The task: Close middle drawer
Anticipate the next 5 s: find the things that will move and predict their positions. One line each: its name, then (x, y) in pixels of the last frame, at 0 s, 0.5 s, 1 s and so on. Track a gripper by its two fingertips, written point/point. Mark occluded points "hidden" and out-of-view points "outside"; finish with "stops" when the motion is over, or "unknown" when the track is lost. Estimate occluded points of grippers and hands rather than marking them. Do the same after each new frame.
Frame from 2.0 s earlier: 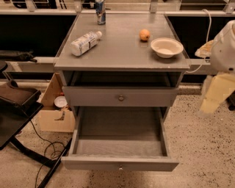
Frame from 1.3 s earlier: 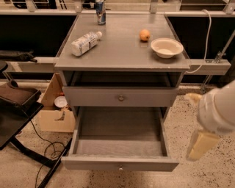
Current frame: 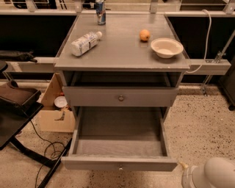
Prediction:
robot gripper: (178, 162)/(184, 187) (174, 170)/(180, 187) (169, 178)/(176, 187) (158, 186)/(163, 187) (148, 185)/(150, 187) (144, 178)/(142, 184) (144, 171)/(141, 180) (144, 169)/(142, 176) (144, 168)/(142, 174) (145, 167)/(144, 172) (146, 166)/(146, 169)

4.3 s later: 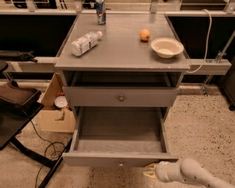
gray drawer with metal knob: (120, 135) (120, 134) (120, 132) (120, 130) (120, 129) (120, 125) (120, 120) (120, 117) (121, 114) stops
robot gripper: (145, 167)/(143, 173) (145, 166)/(145, 170) (144, 164)/(144, 167) (141, 162)/(141, 164) (140, 161)/(140, 163) (140, 152)/(140, 154) (141, 146)/(141, 148) (141, 134)/(141, 136) (140, 133)/(140, 135) (141, 130)/(141, 139) (145, 121)/(142, 150)

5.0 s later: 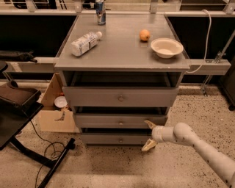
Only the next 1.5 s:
robot gripper: (145, 121)/(142, 150) (143, 122)/(141, 148) (140, 127)/(138, 142) (145, 137)/(144, 142)

